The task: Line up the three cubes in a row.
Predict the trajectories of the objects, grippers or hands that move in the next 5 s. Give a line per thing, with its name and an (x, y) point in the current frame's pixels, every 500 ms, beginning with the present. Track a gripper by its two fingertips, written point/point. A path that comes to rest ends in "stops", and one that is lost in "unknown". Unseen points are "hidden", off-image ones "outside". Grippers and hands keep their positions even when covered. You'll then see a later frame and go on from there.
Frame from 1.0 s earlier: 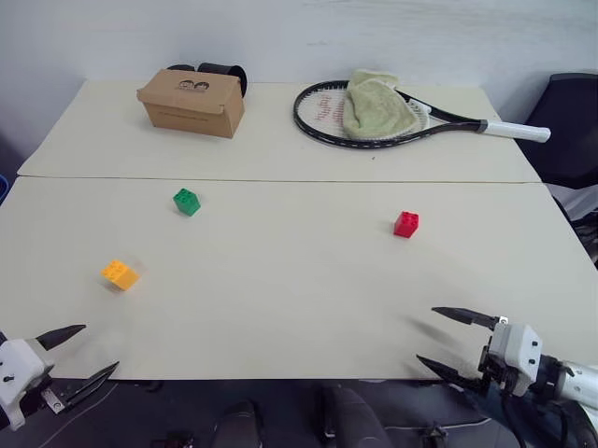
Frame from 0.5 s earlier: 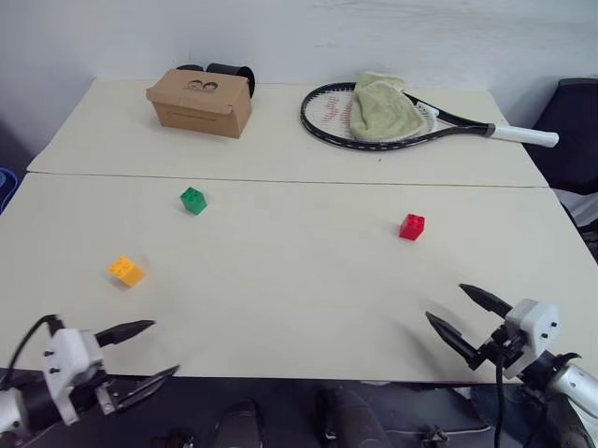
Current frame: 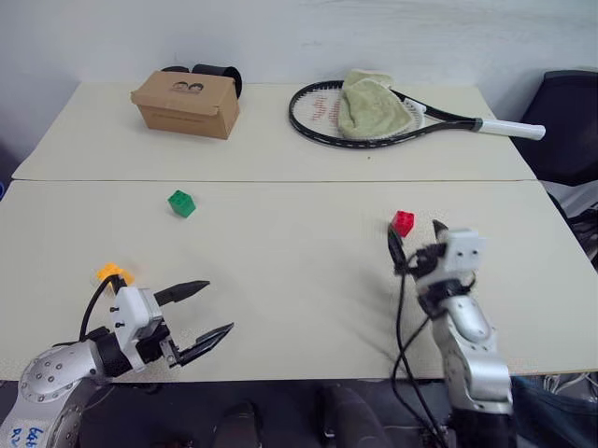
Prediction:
red toy brick: (403, 223) (396, 222) (363, 217) (324, 274) (320, 278) (324, 278) (321, 278) (321, 278) (326, 278) stops
green toy brick: (181, 203) (176, 205) (175, 205) (178, 204) (176, 205) (184, 203) (179, 203) (178, 203) (223, 234) (277, 273) (277, 275)
yellow toy brick: (115, 277) (109, 281) (108, 282) (112, 280) (111, 281) (118, 275) (111, 278) (112, 278) (118, 273) (125, 269) hidden
left gripper: (210, 282)/(235, 323) (220, 275)/(245, 314) (218, 278)/(244, 315) (212, 287)/(239, 324) (165, 295)/(198, 326) (0, 329)/(49, 330) (136, 184)/(169, 196) (168, 198)/(197, 210) (218, 226)/(232, 242) (278, 262)/(281, 286) (273, 255)/(270, 289)
right gripper: (434, 220)/(390, 223) (405, 214)/(379, 213) (372, 206)/(351, 212) (314, 261)/(314, 283) (316, 241)/(317, 286) (385, 225)/(369, 264) (385, 214)/(365, 257) (393, 219)/(367, 262) (395, 235)/(374, 281) (395, 253)/(381, 301) (394, 249)/(378, 298)

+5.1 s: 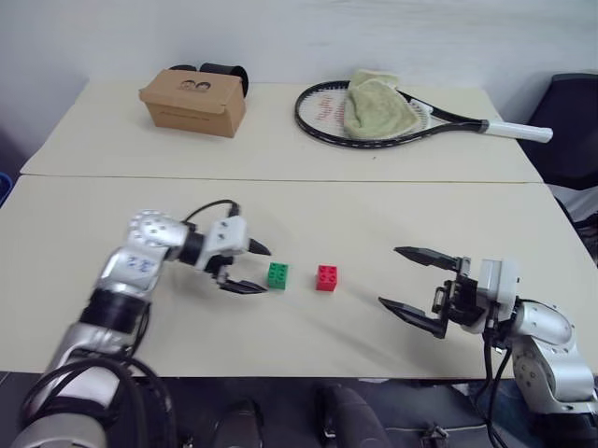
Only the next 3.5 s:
yellow toy brick: hidden (119, 274) (123, 270) (122, 277) (175, 275) (235, 269) (226, 273) (219, 276)
left gripper: (272, 254)/(268, 290) (130, 257)/(154, 292) (29, 305)/(71, 317) (106, 268)/(127, 281) (168, 264)/(177, 282) (235, 257)/(235, 277) (230, 259)/(227, 287) (224, 258)/(220, 296)
right gripper: (393, 248)/(377, 298) (369, 243)/(359, 295) (346, 248)/(342, 306) (347, 251)/(342, 308) (357, 258)/(351, 314) (367, 261)/(359, 317) stops

